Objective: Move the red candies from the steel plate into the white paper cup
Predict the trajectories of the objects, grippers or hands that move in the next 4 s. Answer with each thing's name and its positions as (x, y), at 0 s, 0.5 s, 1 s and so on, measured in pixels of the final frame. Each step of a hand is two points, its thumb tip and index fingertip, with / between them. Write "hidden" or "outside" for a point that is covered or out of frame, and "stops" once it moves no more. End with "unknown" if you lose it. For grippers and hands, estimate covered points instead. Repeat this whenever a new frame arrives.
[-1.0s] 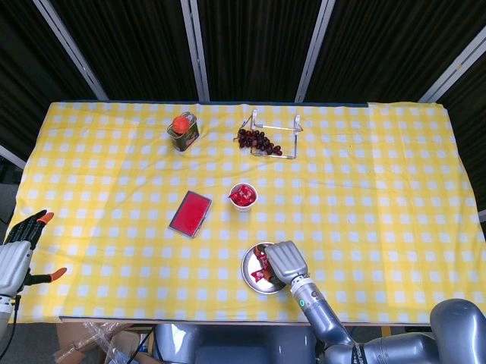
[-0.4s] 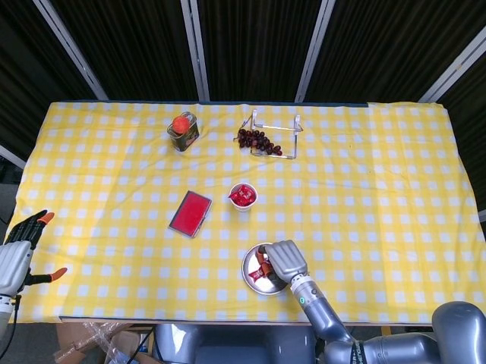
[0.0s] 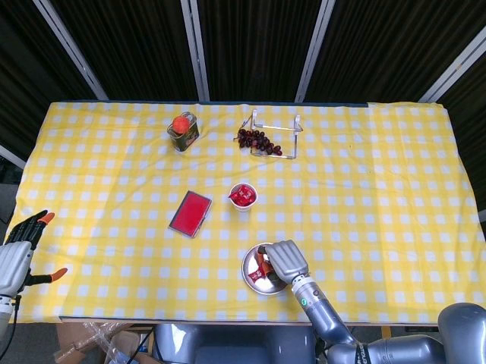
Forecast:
red wrapped candy: (265, 262) (266, 262) (266, 261) (264, 260) hidden hidden (243, 191) stops
right robot hand: (263, 264)/(260, 262) (266, 261)/(262, 265) (266, 260)/(262, 265) (262, 256)/(259, 260) (256, 231)/(253, 236) (245, 192)/(242, 197) (244, 186)/(241, 189) (243, 190)/(239, 186) (243, 194)/(236, 175)

